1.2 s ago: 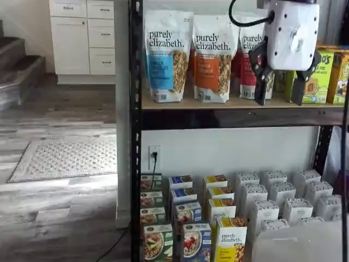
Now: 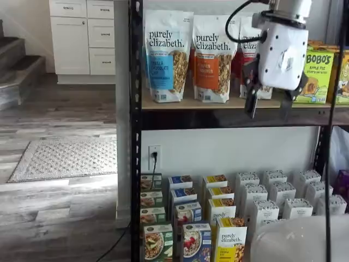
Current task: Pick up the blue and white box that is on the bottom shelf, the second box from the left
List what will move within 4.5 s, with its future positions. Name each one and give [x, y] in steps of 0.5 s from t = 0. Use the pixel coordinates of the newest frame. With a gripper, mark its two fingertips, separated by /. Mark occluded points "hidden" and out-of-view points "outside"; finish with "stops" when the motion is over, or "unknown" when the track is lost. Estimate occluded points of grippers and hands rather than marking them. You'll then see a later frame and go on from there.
robot gripper: [251, 117]/[285, 120] [240, 140]/[273, 142] [229, 163]/[262, 164] [222, 178]/[254, 178] [219, 189]/[249, 188] [216, 200]/[244, 198] [211, 208]/[240, 207] [209, 213]/[236, 212] [201, 219]/[228, 217] [199, 224]/[224, 222]

